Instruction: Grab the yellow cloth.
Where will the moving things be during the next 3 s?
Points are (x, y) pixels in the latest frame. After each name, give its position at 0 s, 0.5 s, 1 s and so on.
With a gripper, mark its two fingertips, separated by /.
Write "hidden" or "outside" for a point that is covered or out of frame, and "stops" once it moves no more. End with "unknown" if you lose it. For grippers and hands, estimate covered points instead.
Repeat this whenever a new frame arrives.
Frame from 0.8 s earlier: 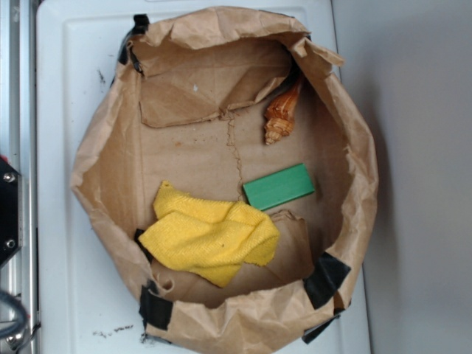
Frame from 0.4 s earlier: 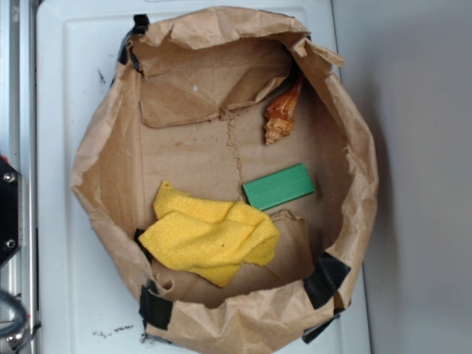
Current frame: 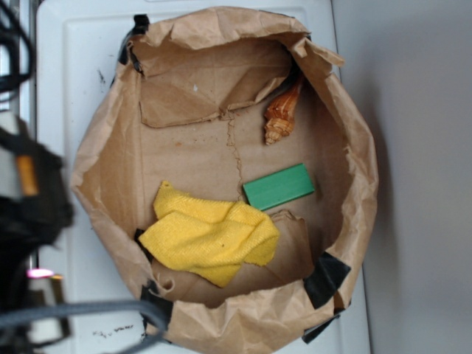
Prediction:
robot gripper: outside outside (200, 183)/(255, 181) (193, 214)/(249, 215) (188, 214)/(244, 223) (194, 216)/(234, 225) (206, 223)/(220, 226)

